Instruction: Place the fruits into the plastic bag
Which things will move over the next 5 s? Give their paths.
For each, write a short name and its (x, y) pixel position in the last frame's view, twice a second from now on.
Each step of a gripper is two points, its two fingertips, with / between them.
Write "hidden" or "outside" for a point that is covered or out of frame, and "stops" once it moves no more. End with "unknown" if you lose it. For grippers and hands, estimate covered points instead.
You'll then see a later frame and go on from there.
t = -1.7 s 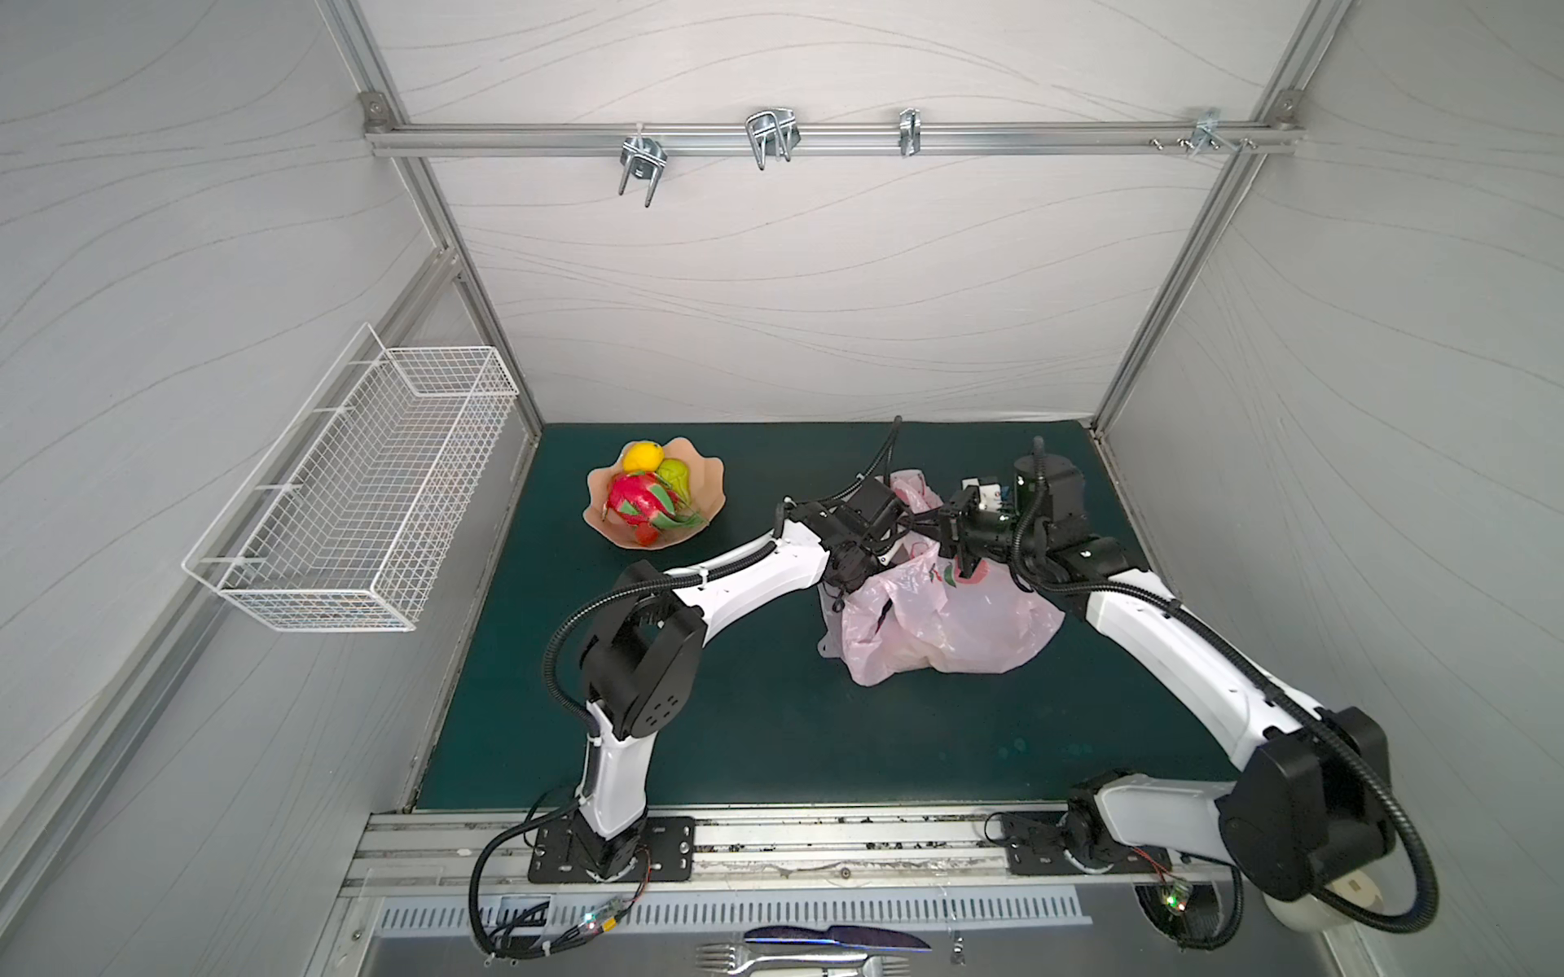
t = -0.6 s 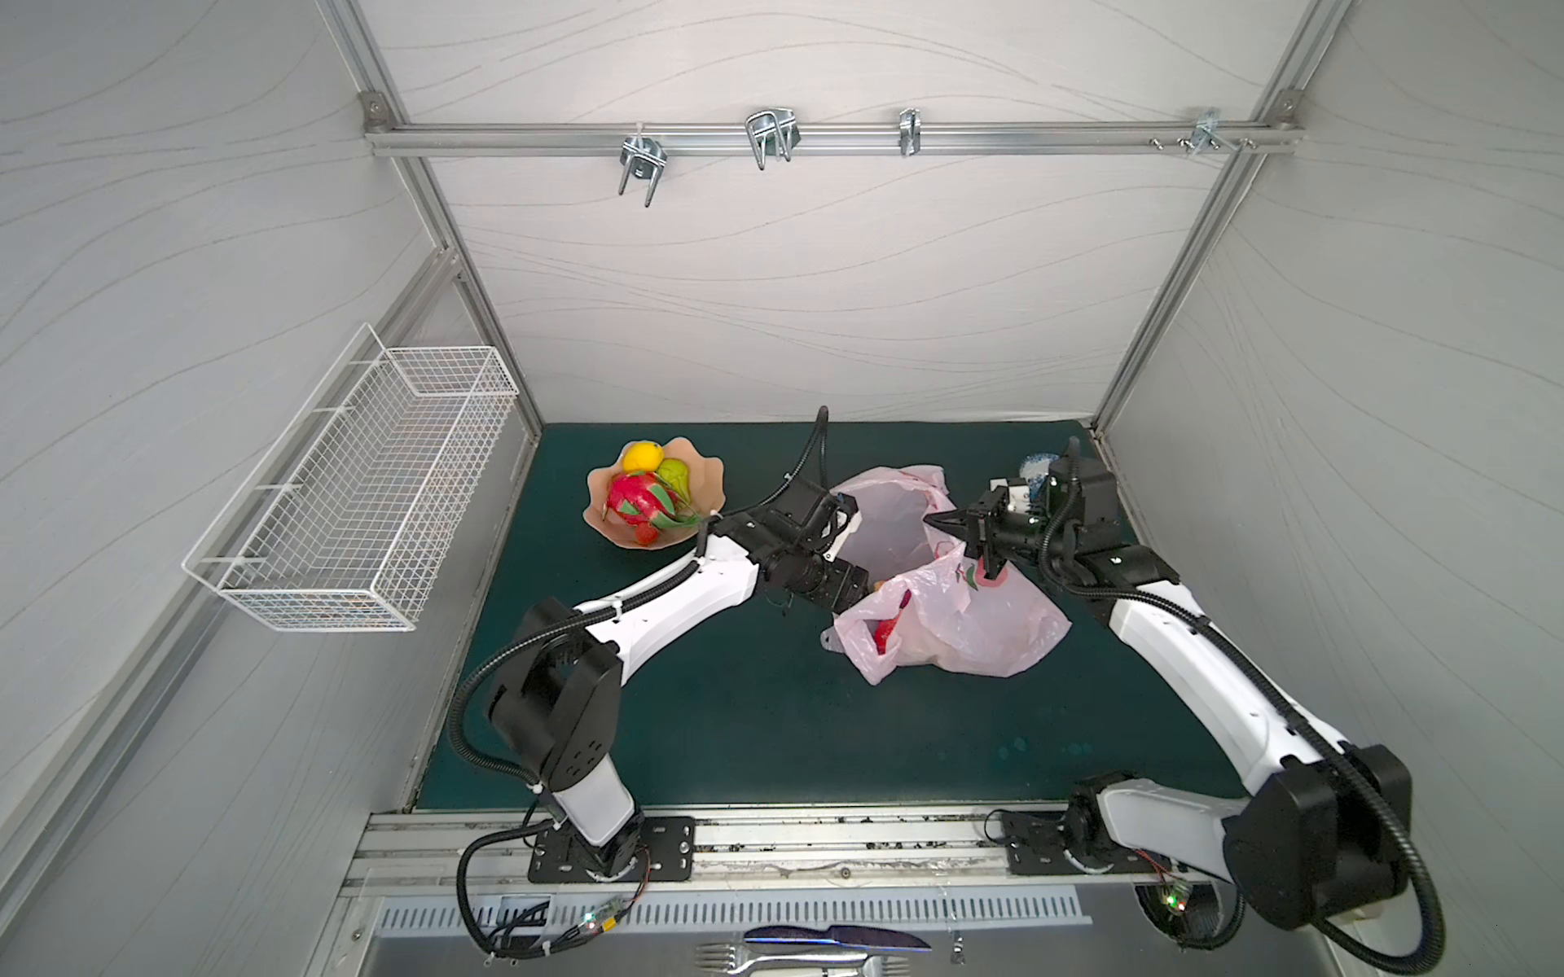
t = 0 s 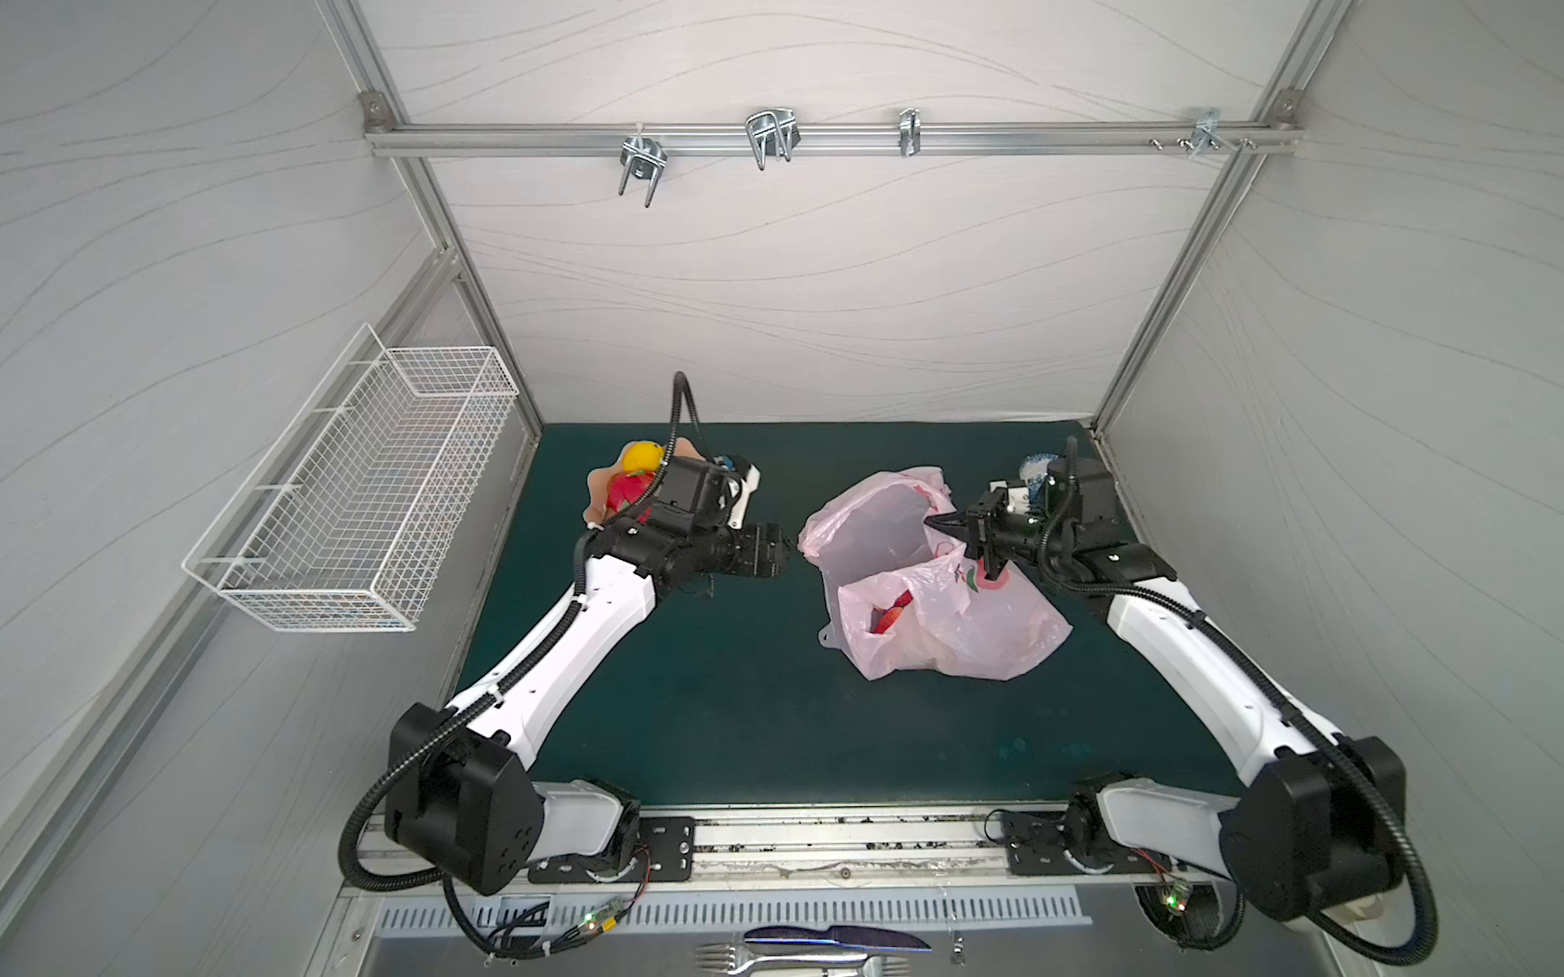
dragon fruit: (645, 501) hidden (645, 501) (645, 501) (645, 501) (645, 501) (645, 501) (645, 501) (643, 494) (645, 489) (661, 471)
robot's left gripper: (743, 542)/(790, 549) (639, 529)/(698, 517) (609, 524)/(660, 499) (615, 520)/(659, 487) (618, 516)/(658, 481) (620, 518)/(658, 483) (622, 518)/(658, 487) (622, 517)/(658, 487) (612, 511)/(651, 481) (612, 502)/(651, 472) (614, 468)/(655, 439)

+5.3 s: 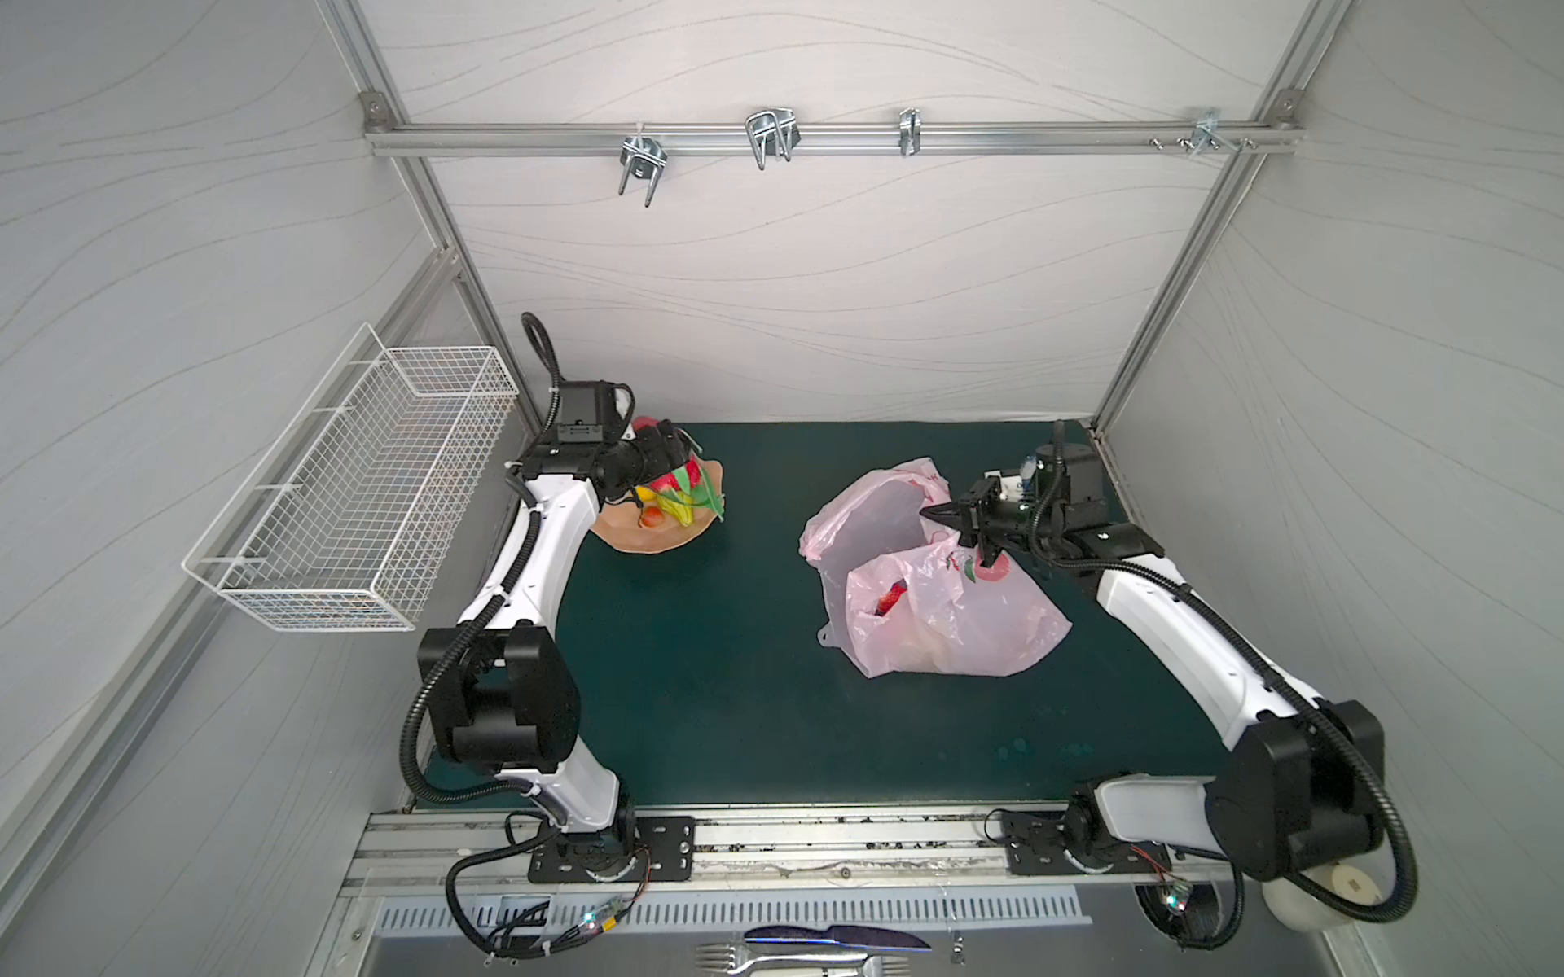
dragon fruit: (672, 459) (743, 489) (787, 534) (809, 553) (831, 543) (849, 529) (857, 524) (862, 523) (852, 512) (863, 513) (883, 528)
robot's left gripper: (644, 467)/(689, 447) (719, 473)/(769, 480) (772, 520)/(817, 553) (786, 539)/(826, 576) (815, 516)/(852, 551) (829, 504)/(866, 535) (840, 505)/(876, 533) (845, 508)/(882, 537) (829, 497)/(869, 519) (843, 493)/(885, 509) (877, 541)/(918, 552)

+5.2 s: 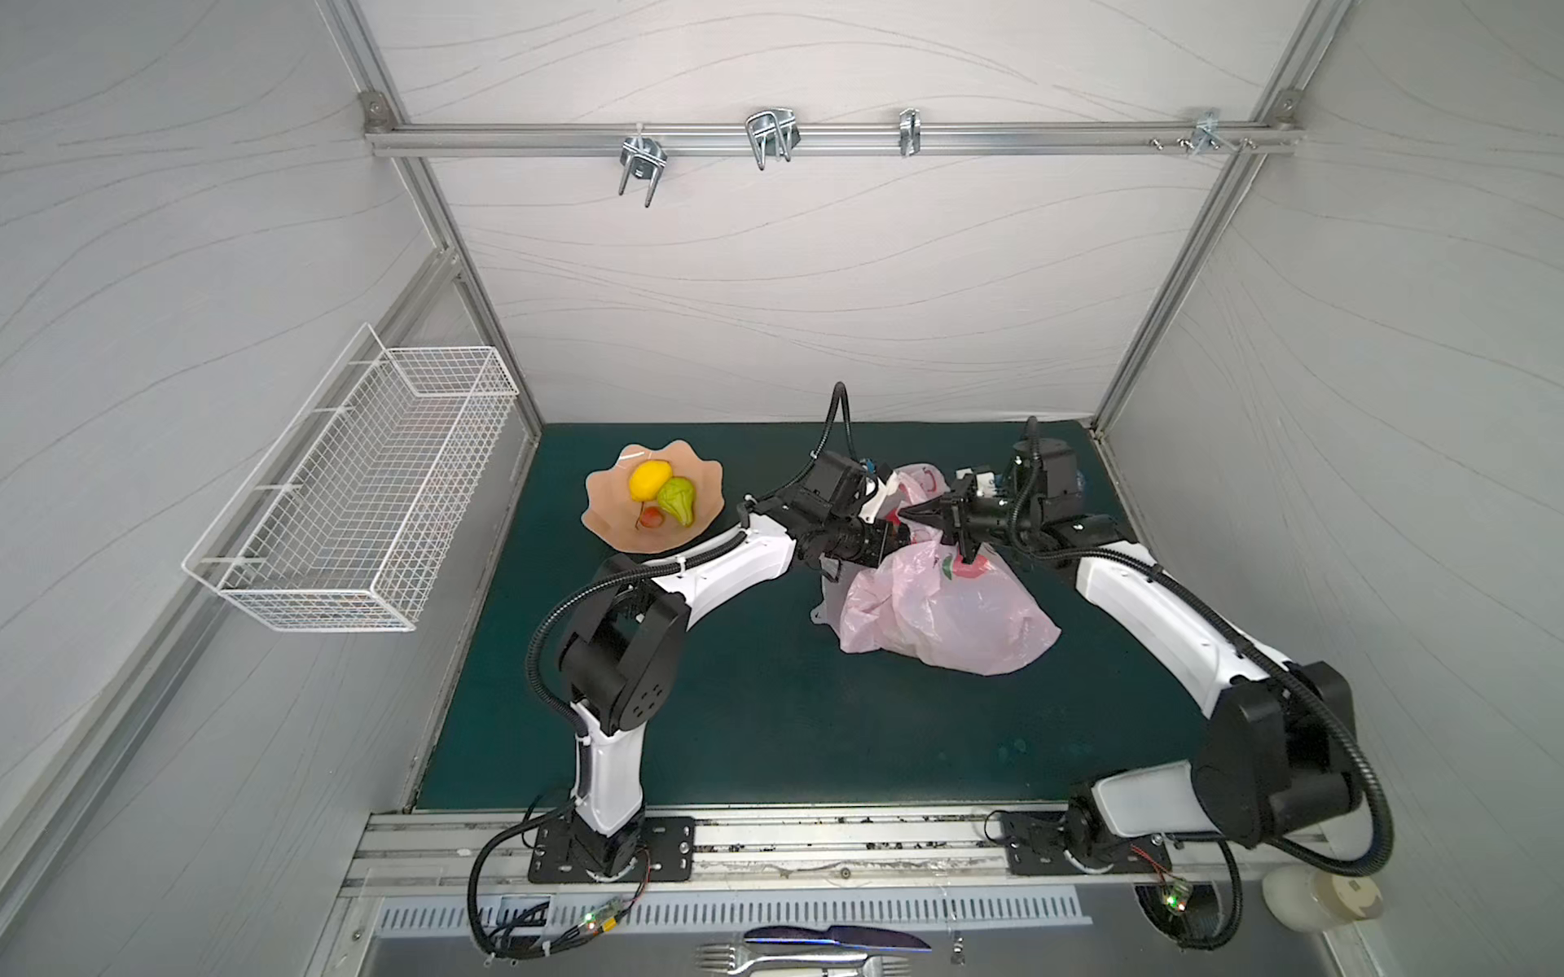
dragon fruit: (889, 535) hidden hidden hidden (914, 589) stops
large red strawberry: hidden hidden (826, 633) (821, 630) (821, 632) (821, 630) (818, 630) (822, 629) (848, 624) (875, 618) (873, 621)
robot's left gripper: (888, 545)/(928, 555) (894, 557)/(935, 565) (886, 553)/(934, 560) (878, 550)/(928, 555) (829, 562)/(882, 571) (800, 592)/(847, 607) (802, 618)/(847, 636) (812, 628)/(843, 642) (840, 614)/(866, 623) (873, 619)/(906, 626) (844, 592)/(896, 601)

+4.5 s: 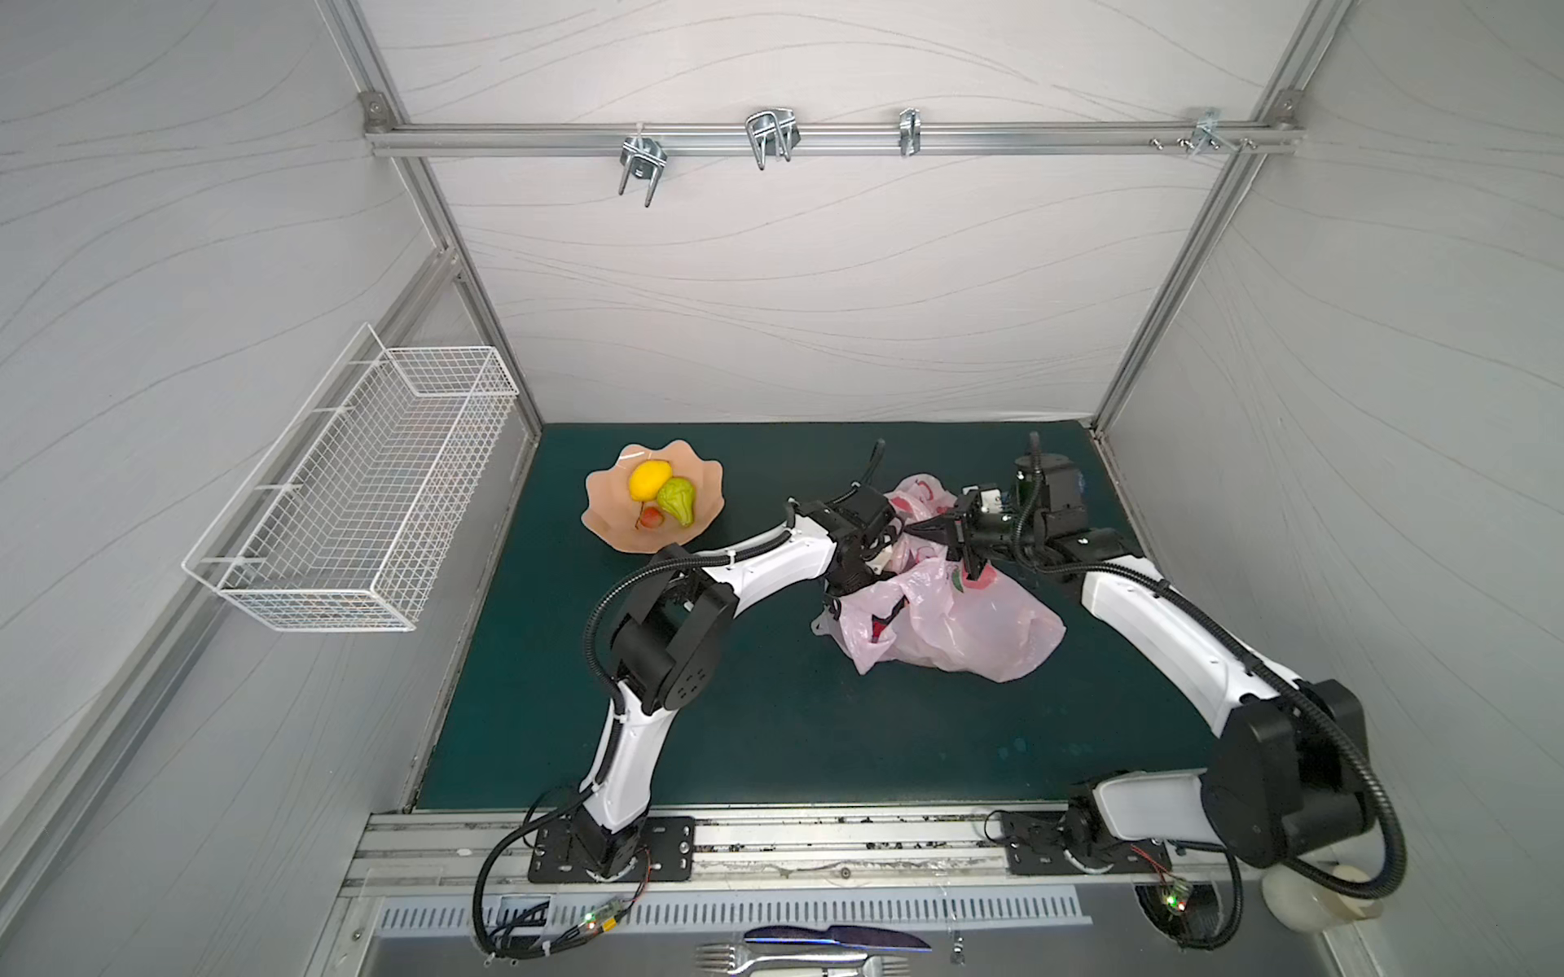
green pear: (677, 498) (677, 498) (677, 498) hidden hidden (677, 498) (677, 498) (675, 496) (717, 521) (762, 548) (799, 566)
robot's left gripper: (873, 619)/(906, 626) (844, 592)/(896, 601) (791, 571)/(845, 572) (688, 533)/(743, 519) (660, 510)/(709, 490) (660, 506)/(701, 485) (665, 509)/(697, 492) (664, 505)/(692, 491) (675, 475)/(706, 464) (767, 519)/(796, 530) (791, 567)/(815, 587)

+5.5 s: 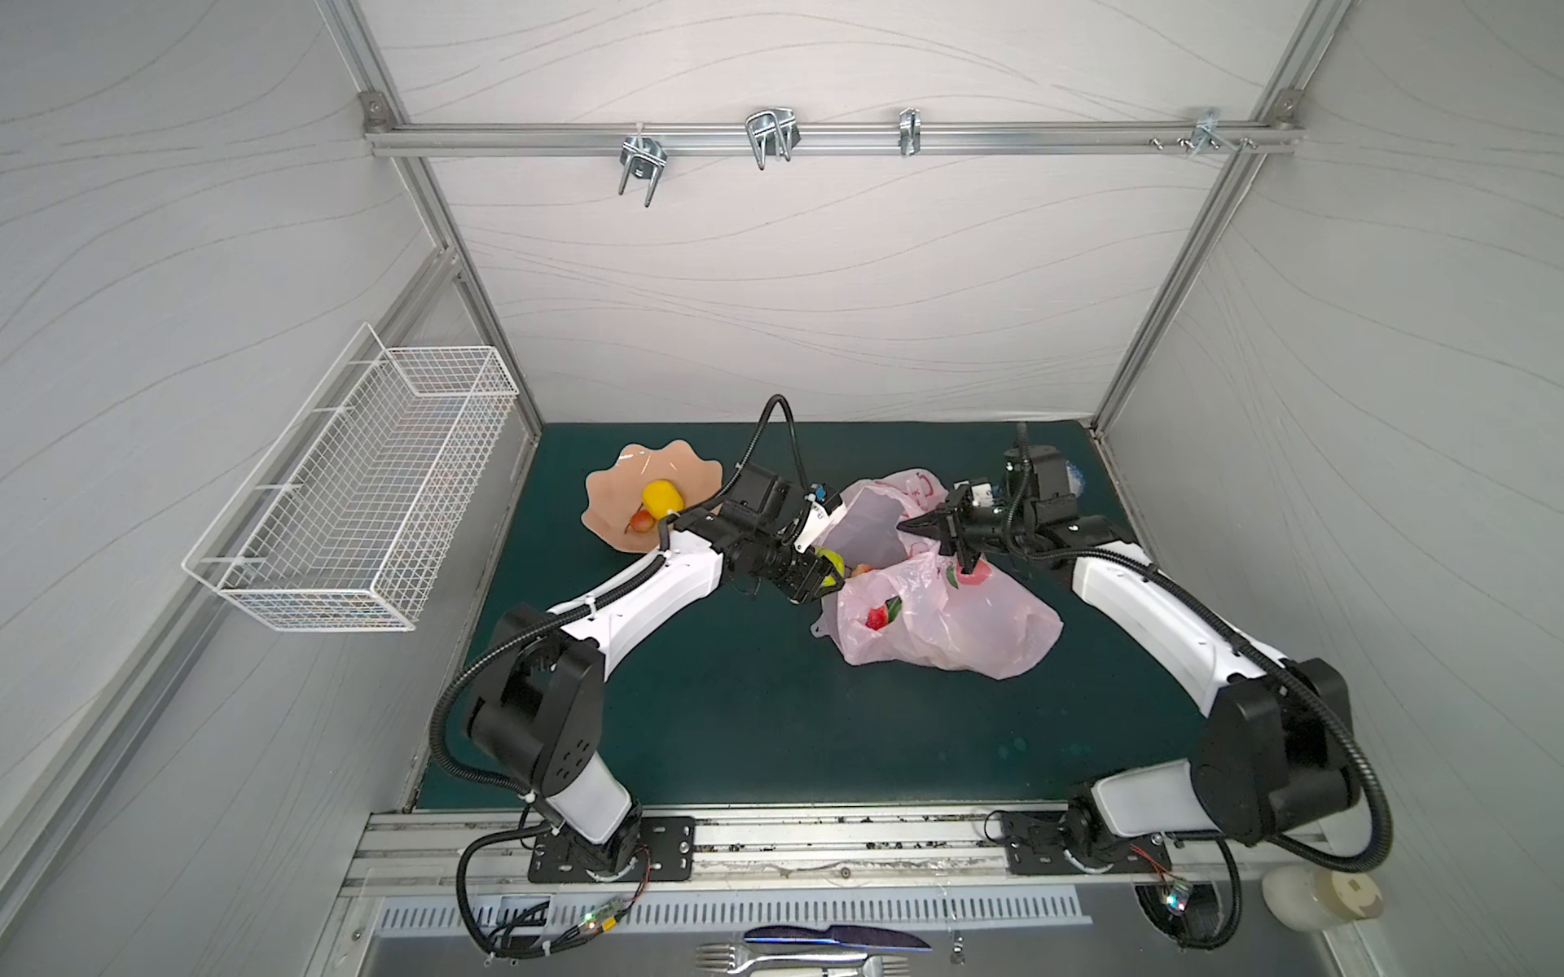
green pear: (826, 569) (835, 560) (853, 572) (860, 583) (861, 589) (855, 595) (856, 601) (866, 611) stops
robot's left gripper: (819, 563)/(841, 584) (829, 554)/(849, 577) (858, 568)/(876, 592) (885, 573)/(903, 596) (890, 570)/(916, 596) (891, 564)/(922, 593) (882, 560)/(915, 587) (857, 551)/(893, 576) (825, 540)/(863, 565) (794, 527)/(836, 550) (729, 505)/(777, 516)

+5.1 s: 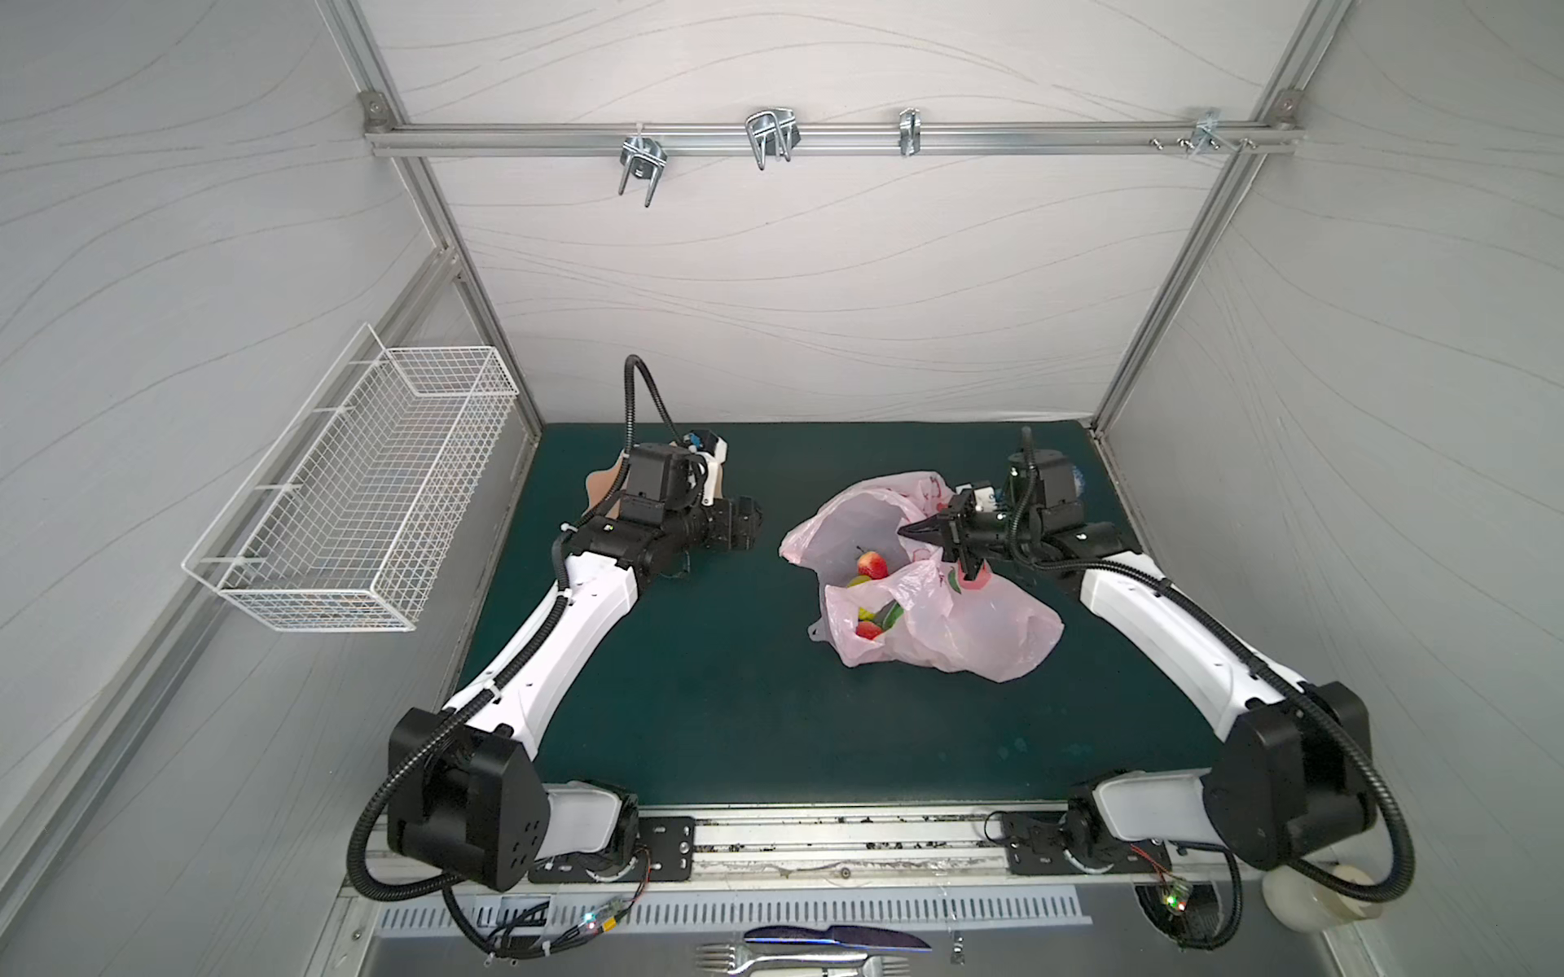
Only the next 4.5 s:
yellow lemon: hidden (662, 498) (662, 502) (663, 501) (665, 498) (664, 498) (662, 482) (662, 471) (680, 482) (713, 484)
robot's left gripper: (713, 507)/(762, 514) (653, 532)/(702, 522) (640, 515)/(685, 501) (635, 511)/(676, 497) (640, 504)/(677, 490) (649, 511)/(680, 499) (651, 508)/(679, 498) (646, 472)/(675, 463) (668, 483)/(698, 476) (716, 509)/(746, 508)

